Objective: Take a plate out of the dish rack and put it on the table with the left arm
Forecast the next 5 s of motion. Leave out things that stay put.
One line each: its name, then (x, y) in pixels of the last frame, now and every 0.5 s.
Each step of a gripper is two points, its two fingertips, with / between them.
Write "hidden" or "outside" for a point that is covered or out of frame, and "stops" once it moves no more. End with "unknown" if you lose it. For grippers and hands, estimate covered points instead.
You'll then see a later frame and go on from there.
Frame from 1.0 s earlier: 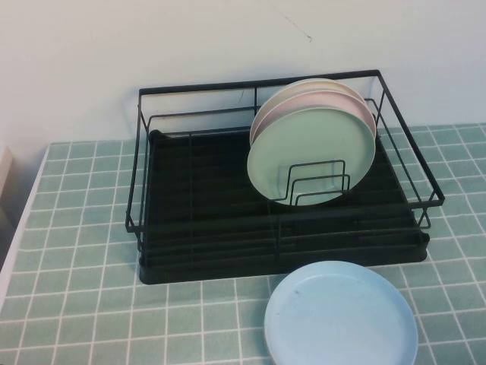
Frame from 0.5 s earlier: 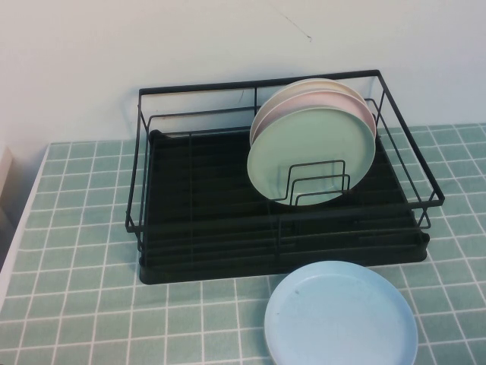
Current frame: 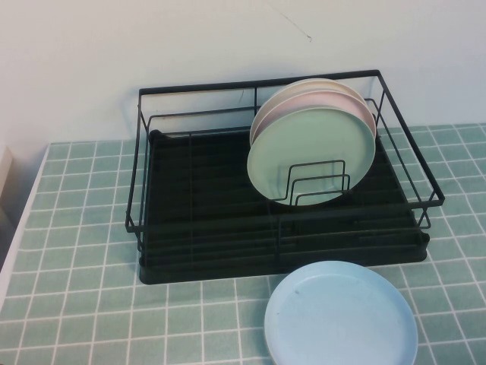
green plate: (311, 156) (311, 156) (311, 156) (311, 156) (311, 156) (311, 156) (311, 156) (312, 151) (320, 131) (337, 153) (337, 267)
pink plate: (313, 140) (313, 140) (313, 140) (313, 140) (313, 140) (313, 140) (313, 140) (315, 139) (325, 138) stops
robot's left gripper: outside outside outside outside outside (109, 164)/(109, 164) (243, 132)/(264, 149) (268, 113)/(291, 126) (275, 74)/(279, 76) (278, 131)/(281, 132) (270, 268)/(274, 268)

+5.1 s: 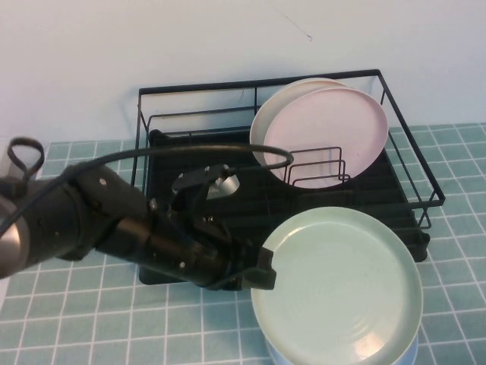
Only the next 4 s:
green plate: (337, 290) (339, 302) (340, 314) (341, 321) stops
robot's left gripper: (266, 277)/(269, 277) (276, 278)/(291, 275) (220, 230)/(228, 228) (74, 202)/(74, 202) outside outside (14, 333)/(14, 333) (8, 347)/(8, 348) (16, 362)/(16, 362)

